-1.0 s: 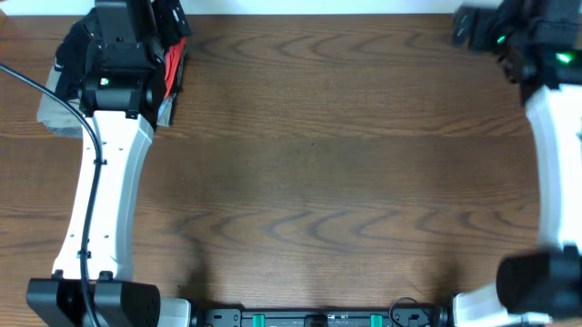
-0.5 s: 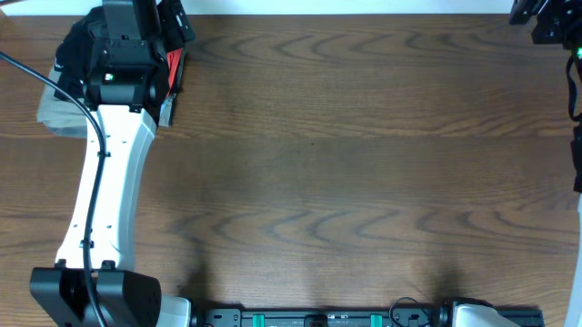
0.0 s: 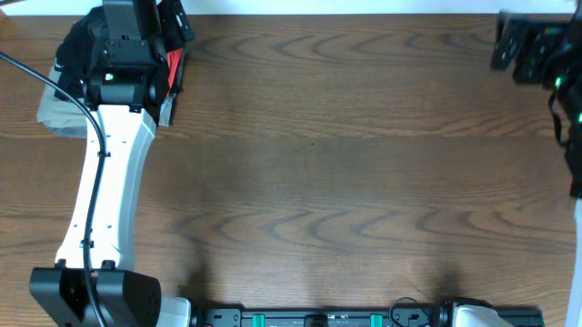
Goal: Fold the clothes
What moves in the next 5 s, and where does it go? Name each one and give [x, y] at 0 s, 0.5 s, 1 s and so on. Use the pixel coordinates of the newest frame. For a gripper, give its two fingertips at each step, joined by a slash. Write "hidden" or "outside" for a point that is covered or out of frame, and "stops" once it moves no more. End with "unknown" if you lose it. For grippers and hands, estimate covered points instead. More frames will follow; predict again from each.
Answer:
robot's left gripper: [114, 22]/[167, 6] [114, 22]/[167, 6] [114, 22]/[167, 6] [114, 22]/[167, 6] [114, 22]/[167, 6] [114, 22]/[167, 6] [116, 27]/[169, 12] [99, 62]/[156, 45] [148, 126]/[203, 134] [163, 178]/[212, 186] [162, 181]/[212, 188]
robot's right gripper: [499, 23]/[572, 22] [468, 112]/[533, 111] [436, 165]/[488, 163] [422, 184]/[471, 180] [412, 186]/[462, 176] stops

